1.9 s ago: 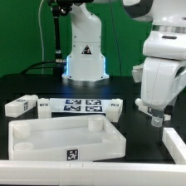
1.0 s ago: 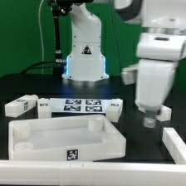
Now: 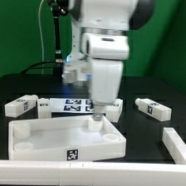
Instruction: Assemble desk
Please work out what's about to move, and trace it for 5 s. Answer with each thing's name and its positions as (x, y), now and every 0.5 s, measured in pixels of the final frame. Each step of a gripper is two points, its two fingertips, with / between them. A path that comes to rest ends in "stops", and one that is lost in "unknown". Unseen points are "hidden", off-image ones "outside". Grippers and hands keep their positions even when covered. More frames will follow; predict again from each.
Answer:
white square tabletop: (67, 139) (67, 139) (66, 139) (64, 139) (64, 139) (72, 140) (80, 141) (101, 145) (115, 147) (118, 147) (118, 147)
gripper: (94, 119)/(90, 108) (84, 119)/(79, 108) (79, 122)/(74, 110) (79, 131)/(75, 120) (77, 126)/(77, 125) (77, 126)/(77, 125) (99, 128)/(99, 127) (122, 133)/(121, 132) (134, 136)/(134, 135) (133, 138)/(132, 134) (134, 135)/(130, 122)

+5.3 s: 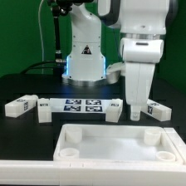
gripper: (136, 118)/(136, 108) (147, 108)/(150, 100) (143, 106)/(156, 100) (153, 104)/(176, 100) (151, 102)/(173, 100) (151, 104)/(173, 102) (153, 106)/(175, 103) (156, 109)/(178, 106) (152, 108)/(173, 105) (154, 114)/(175, 111) (160, 115)/(169, 114)

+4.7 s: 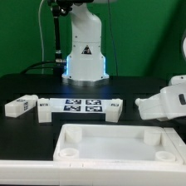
white table leg: (154, 109) (153, 109) (153, 101) (153, 92) (153, 83) (157, 84) (160, 86) (160, 85) (160, 81) (166, 87) (163, 101)
gripper: (154, 116)/(175, 112) (160, 115)/(169, 114) (160, 104)/(170, 103) (160, 100)/(170, 98) (160, 82)/(171, 80) (163, 82)/(174, 80) (162, 65)/(175, 64) (157, 58)/(171, 57) (158, 57)/(172, 55) (160, 61)/(177, 58) (155, 69)/(171, 68)

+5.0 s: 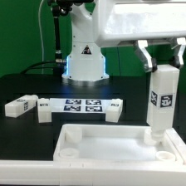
white table leg: (163, 101) (172, 106) (177, 111) (174, 115) (170, 117) (173, 121) (174, 125) (174, 125) stops
gripper: (155, 69)/(171, 68) (167, 75)/(183, 74) (175, 79)/outside (169, 84)/(184, 82) (166, 86)/(181, 84) (168, 90)/(183, 88) (169, 94)/(184, 93) (169, 94)/outside (162, 95)/outside (164, 80)/outside (166, 88)/outside

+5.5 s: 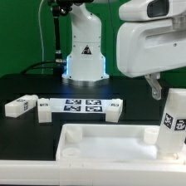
white table leg: (176, 125) (176, 125) (176, 125) (175, 125) (173, 125) (171, 125) (169, 125) stops
gripper: (163, 97)/outside (162, 99)/outside (160, 99)/outside (169, 100)/(184, 97) (169, 100)/(184, 97) (164, 100)/(183, 99) (161, 99)/(180, 100) (165, 99)/(180, 101) (167, 99)/(182, 102) (159, 97)/outside (156, 99)/outside

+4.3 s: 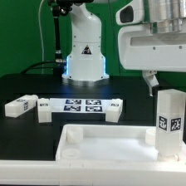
gripper: (161, 96)/outside (157, 98)/outside (157, 101)/outside (157, 105)/outside (166, 103)/(181, 100) (166, 103)/(182, 100) (161, 103)/(181, 102) (158, 102)/(176, 103) (157, 101)/(171, 104) (154, 101)/(176, 106) (152, 101)/outside

